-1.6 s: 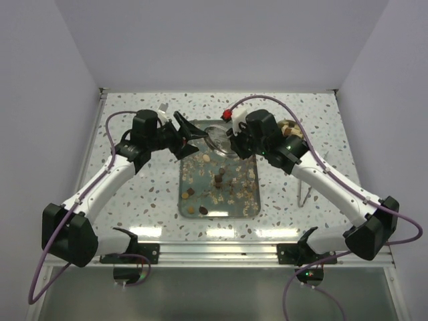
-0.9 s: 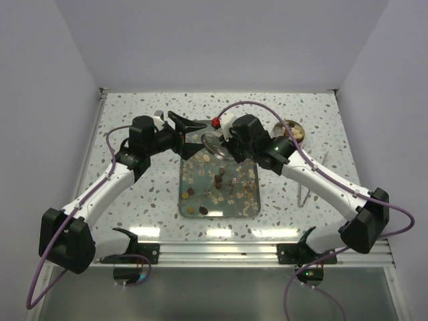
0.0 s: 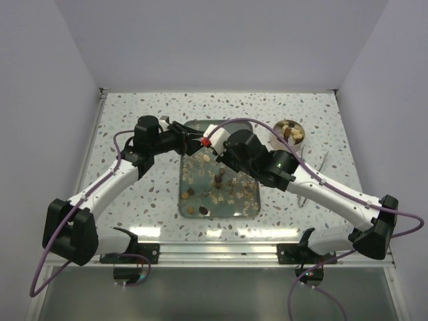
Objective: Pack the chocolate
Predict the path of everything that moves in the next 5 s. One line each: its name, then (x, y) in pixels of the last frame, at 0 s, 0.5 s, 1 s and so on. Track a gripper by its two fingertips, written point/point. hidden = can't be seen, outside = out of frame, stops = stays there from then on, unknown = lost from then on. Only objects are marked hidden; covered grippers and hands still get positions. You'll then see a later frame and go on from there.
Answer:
robot's left gripper: (208, 142)/(209, 134) (209, 145)/(209, 137) (208, 144)/(208, 137) (209, 144)/(209, 137) (210, 151)/(213, 139) (210, 145)/(210, 141) (212, 147)/(212, 143) (204, 138)/(204, 136) (203, 134)/(204, 133) (202, 129)/(201, 128) (206, 130)/(206, 129)
robot's right gripper: (226, 153)/(228, 151) (228, 154)/(230, 151) (229, 147)/(231, 144) (230, 146)/(231, 144) (224, 145)/(225, 142) (220, 149)/(221, 145) (221, 153)/(230, 136) (250, 141)/(271, 128) (221, 140)/(233, 139) (224, 140)/(231, 142) (220, 141)/(223, 142)

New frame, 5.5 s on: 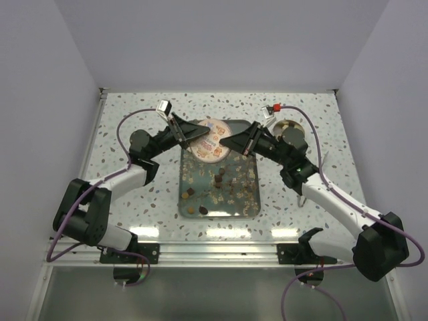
round pink patterned tin lid: (211, 140) (234, 130) (276, 120) (309, 127) (322, 126) (328, 131) (320, 128) (312, 128) (304, 129) (294, 128) (301, 121)
round tin of chocolates: (288, 136) (288, 136) (288, 136) (288, 136) (288, 136) (288, 136) (288, 136) (285, 136) (280, 136) (271, 135) (271, 135)
metal tongs: (308, 176) (308, 176) (308, 176) (308, 176) (308, 176) (308, 176) (308, 176) (307, 176) (304, 176) (300, 175) (300, 175)
robot's left gripper: (211, 133)/(209, 128) (206, 139)/(208, 131) (204, 117)/(218, 113) (220, 126)/(238, 125) (218, 128)/(237, 127) (217, 128)/(236, 128) (215, 134)/(233, 133) (213, 132)/(232, 132) (212, 133)/(231, 133) (213, 135)/(232, 135) (214, 132)/(234, 131)
robot's right gripper: (221, 141)/(222, 141) (237, 128)/(238, 129) (282, 116)/(283, 117) (313, 125)/(313, 126) (326, 125)/(326, 126) (330, 129)/(331, 130) (320, 126)/(321, 127) (314, 127)/(316, 128) (302, 128)/(303, 128) (290, 127)/(292, 127) (300, 119)/(302, 119)

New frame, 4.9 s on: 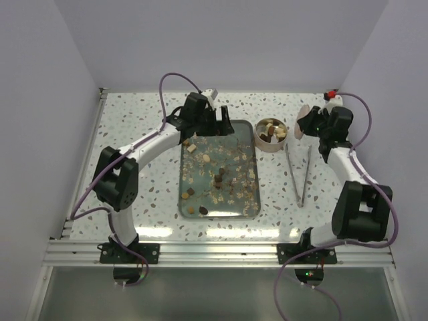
round pink patterned tin lid: (302, 122) (295, 117) (287, 123) (284, 127) (287, 129) (287, 130) (285, 130) (284, 129) (284, 129) (282, 130) (280, 131)
robot's left gripper: (214, 132)/(233, 131) (221, 124)/(240, 124) (232, 122)/(251, 122) (237, 128)/(256, 128) (239, 128)/(258, 128) (239, 128)/(258, 128) stops
robot's right gripper: (299, 121)/(301, 121) (294, 116)/(296, 116) (286, 123)/(287, 124) (285, 127)/(286, 127) (290, 130)/(291, 131) (289, 136)/(291, 138) (287, 136)/(290, 139) (286, 136)/(289, 139) (286, 136)/(289, 139) (285, 137)/(287, 140) (283, 138)/(285, 140)

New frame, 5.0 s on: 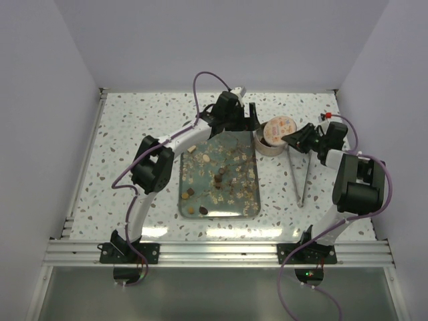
robot's right gripper: (283, 138)/(284, 140) (286, 131)/(287, 133) (286, 132)/(287, 134) (285, 140)/(287, 143) (285, 141)/(288, 144) (284, 140)/(287, 143) (283, 141)/(286, 144) (282, 141)/(285, 145) (280, 144)/(284, 149) stops

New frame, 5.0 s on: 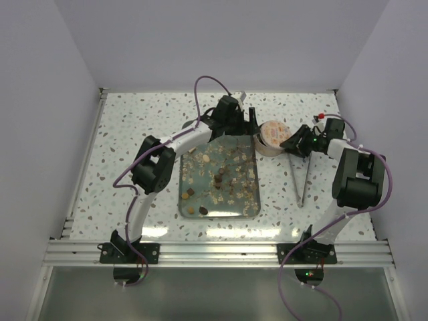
robot's left gripper: (241, 131)/(260, 131) (245, 129)/(264, 129) (243, 135)/(262, 134) (242, 136)/(261, 135) (241, 137)/(260, 135) (241, 139)/(259, 136) (240, 139)/(259, 136) (240, 139)/(258, 136) (239, 139)/(258, 135) (236, 142)/(254, 138) (232, 132)/(252, 131)
robot's right gripper: (280, 145)/(285, 150) (277, 145)/(281, 150) (277, 145)/(281, 149) (277, 145)/(281, 149) (277, 144)/(281, 149) (277, 144)/(282, 148) (282, 139)/(287, 143) (279, 125)/(285, 128) (263, 129)/(269, 131) (261, 128)/(267, 130) (261, 125)/(267, 127)

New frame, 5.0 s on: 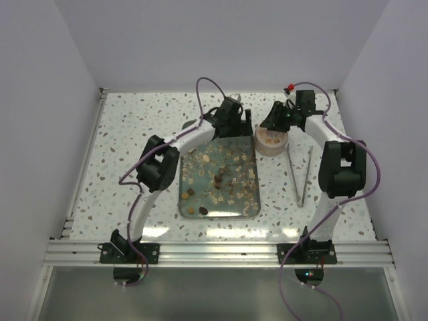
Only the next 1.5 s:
robot's left gripper: (232, 134)/(252, 133) (194, 95)/(217, 93) (143, 118)/(168, 114) (134, 118)/(160, 112)
robot's right gripper: (261, 126)/(267, 128) (272, 107)/(285, 109) (295, 126)/(312, 129) (298, 122)/(316, 125)

